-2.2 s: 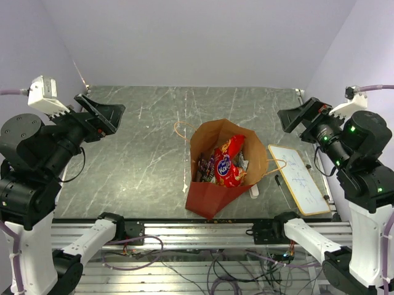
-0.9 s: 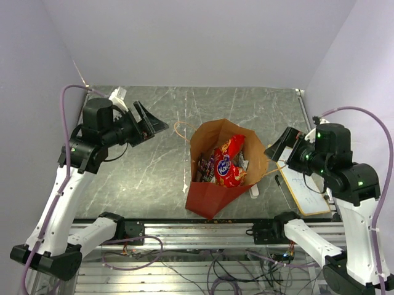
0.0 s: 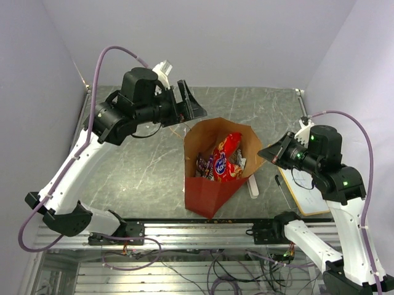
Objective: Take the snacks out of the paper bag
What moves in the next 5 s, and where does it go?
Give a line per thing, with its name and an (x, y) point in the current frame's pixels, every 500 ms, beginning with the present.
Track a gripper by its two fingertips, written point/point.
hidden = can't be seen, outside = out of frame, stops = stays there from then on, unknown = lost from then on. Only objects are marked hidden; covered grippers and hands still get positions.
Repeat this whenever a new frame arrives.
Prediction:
large red snack bag: (227, 160) (226, 159) (226, 160) (227, 161) (226, 159) (222, 144) (208, 111) (176, 84) (134, 87) (115, 105) (108, 125)
silver snack packet: (239, 161) (238, 160) (238, 160) (238, 160) (238, 160) hidden (224, 162) stops
robot's left gripper: (188, 119)/(206, 114) (230, 143)/(251, 144) (219, 150)/(239, 154) (221, 156)/(231, 159) (225, 155)/(225, 155) (221, 138)/(221, 138) (205, 105)/(205, 105) (170, 65)/(170, 65) (127, 67)/(127, 67) (109, 110)/(109, 110) (102, 115)/(102, 115)
robot's right gripper: (259, 151)/(260, 152) (256, 146)/(256, 146) (257, 145)/(257, 145) (257, 145)/(258, 145) (258, 144)/(258, 144) (255, 143)/(256, 143) (252, 142)/(252, 142) (253, 140)/(253, 140) (250, 142)/(250, 142) (255, 137)/(255, 137) (262, 136)/(262, 136)

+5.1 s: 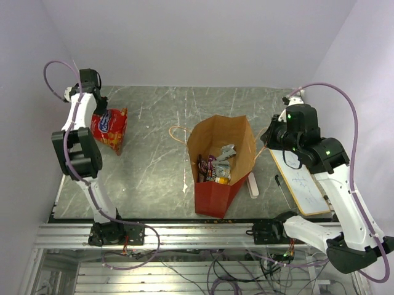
red paper bag: (220, 163) (220, 163) (219, 163) (217, 163) (216, 163) (210, 163) (207, 154) (219, 130) (209, 123) (205, 139) (206, 143)
large red snack bag: (106, 129) (112, 114) (111, 112) stops
small brown and purple candy packet: (203, 168) (203, 168) (204, 169) (204, 169) (204, 169) (195, 168) (189, 163) (208, 147) (204, 135) (205, 148) (203, 151)
purple M&M's packet: (211, 169) (211, 169) (211, 169) (211, 170) (211, 170) (201, 169) (195, 163) (213, 143) (206, 130) (205, 140) (203, 143)
yellow M&M's packet: (222, 179) (222, 179) (222, 180) (222, 181) (222, 181) (213, 179) (207, 167) (228, 142) (222, 132) (223, 143) (223, 143)
silver snack packet: (224, 160) (224, 160) (224, 160) (224, 160) (224, 160) (214, 159) (205, 150) (218, 127) (205, 116) (202, 129) (200, 131)
robot's left gripper: (105, 112)/(105, 112) (113, 103)/(114, 97) (124, 95)/(129, 77) (168, 125)/(180, 112) (181, 148)/(193, 139) (187, 134)/(187, 134) (182, 133)/(182, 133) (190, 119)/(190, 119) (192, 150)/(192, 150) (165, 179)/(178, 173) (174, 165)/(182, 161)
robot's right gripper: (262, 137)/(263, 137) (260, 137)/(261, 137) (257, 138)/(257, 138) (251, 142)/(251, 142) (248, 146)/(248, 146) (249, 153)/(249, 153) (249, 141)/(249, 141) (244, 81)/(244, 80) (228, 74)/(228, 74) (199, 134)/(199, 133) (201, 124)/(201, 124)

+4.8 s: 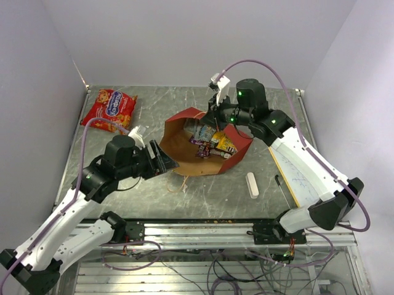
red paper bag: (206, 143) (206, 143) (206, 143) (208, 141) (212, 141) (211, 145) (210, 149) stops
small brown and purple candy packet: (203, 151) (203, 151) (204, 151) (206, 149) (210, 149) (208, 153) (209, 156) (208, 156) (208, 158) hidden hidden
purple M&M's packet: (203, 143) (203, 143) (203, 143) (205, 142) (209, 143) (206, 148) stops
yellow M&M's packet: (223, 143) (222, 144) (222, 145) (225, 143) (230, 146) (232, 150) (230, 151) (228, 150) (226, 149) (228, 149) (232, 149)
silver snack packet: (200, 130) (199, 132) (199, 132) (203, 131) (209, 133) (204, 136) stops
robot's left gripper: (167, 170)/(178, 165) (191, 164)/(195, 163) (193, 167)/(198, 163) (198, 162)/(204, 154) (203, 156)/(204, 155) (200, 150)/(200, 150) (200, 155)/(204, 151) (210, 170)/(215, 165) (206, 172)/(212, 163) (204, 162)/(206, 159) (205, 156)/(205, 156)
robot's right gripper: (200, 120)/(200, 120) (202, 125)/(202, 125) (204, 122)/(204, 122) (205, 123)/(205, 123) (209, 127)/(209, 127) (212, 133)/(213, 133) (212, 134)/(212, 134) (209, 128)/(209, 127) (210, 129)/(210, 129) (210, 129)/(210, 129) (212, 131)/(212, 131)

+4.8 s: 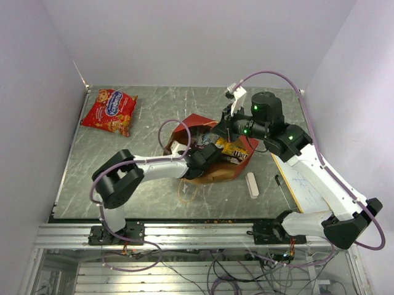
red paper bag: (211, 149) (211, 149) (211, 148) (210, 149) (209, 148) (209, 148) (208, 149) (209, 152) (210, 155) (209, 158) (208, 162)
small brown and purple candy packet: hidden (207, 158) (175, 152) hidden hidden (141, 130) stops
purple M&M's packet: (206, 149) (206, 150) (205, 149) (205, 150) (205, 149) (205, 149) (205, 150) (205, 152) (205, 155) (203, 156) (201, 158)
robot's left gripper: (205, 158)/(205, 158) (206, 156)/(206, 156) (171, 160)/(171, 160) (140, 118)/(140, 118) (129, 114)/(129, 114) (138, 129)/(138, 129) (139, 133)/(140, 129) (136, 140)/(142, 125) (154, 170)/(164, 159) (160, 175)/(170, 166) (163, 180)/(172, 171)
robot's right gripper: (211, 129)/(211, 129) (213, 129)/(213, 128) (215, 129)/(216, 129) (216, 130)/(216, 130) (218, 131)/(218, 131) (220, 133)/(220, 133) (222, 134)/(223, 134) (221, 138)/(221, 138) (211, 154)/(212, 154) (202, 150)/(202, 150) (193, 149)/(194, 149)

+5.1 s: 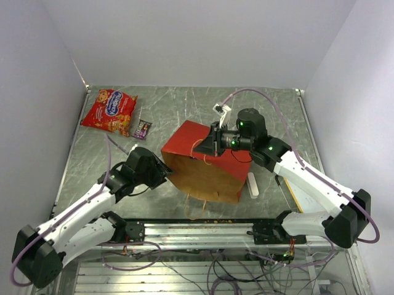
red paper bag: (207, 162) (209, 154) (209, 153) (210, 153) (212, 152) (212, 152) (212, 152) (213, 148) (212, 150) (212, 152) (211, 152)
purple M&M's packet: (201, 158) (203, 151) (203, 150) (204, 150) (206, 149) hidden hidden hidden (202, 147) (192, 155) (169, 141)
robot's left gripper: (166, 180)/(174, 172) (174, 164)/(179, 160) (163, 165)/(174, 159) (200, 175)/(205, 173) (220, 164)/(222, 162) (211, 167)/(216, 161) (207, 158)/(211, 149) (208, 147)/(208, 146) (207, 147)/(207, 147) (193, 156)/(193, 156) (169, 142)/(169, 142)
robot's right gripper: (194, 149)/(194, 149) (198, 134)/(199, 134) (202, 134)/(202, 134) (202, 123)/(202, 123) (205, 121)/(205, 121) (206, 120)/(206, 120) (204, 123)/(204, 123) (206, 125)/(206, 125) (208, 126)/(209, 126) (209, 124)/(209, 124) (211, 124)/(211, 124)

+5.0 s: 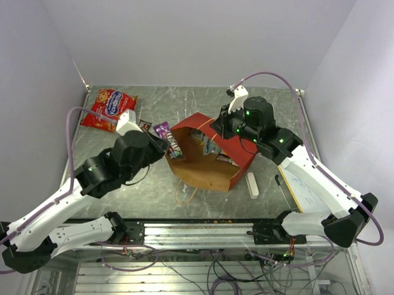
purple M&M's packet: (169, 141) (146, 131) (143, 127) (145, 125) (149, 128) stops
robot's left gripper: (168, 142)/(168, 142) (146, 132)/(146, 132) (141, 124)/(141, 124) (147, 126)/(147, 126) (150, 127)/(150, 127) (148, 130)/(154, 131) (145, 129)/(156, 128) (171, 155)/(180, 154) (174, 167)/(181, 167) (213, 184)/(218, 184) (231, 177)/(232, 177)
robot's right gripper: (211, 124)/(211, 124) (213, 125)/(213, 125) (208, 137)/(208, 137) (211, 128)/(211, 128) (216, 125)/(216, 125) (215, 126)/(216, 126) (213, 128)/(213, 128) (216, 132)/(216, 131) (216, 131)/(217, 131) (218, 130)/(219, 130) (222, 128)/(222, 128)

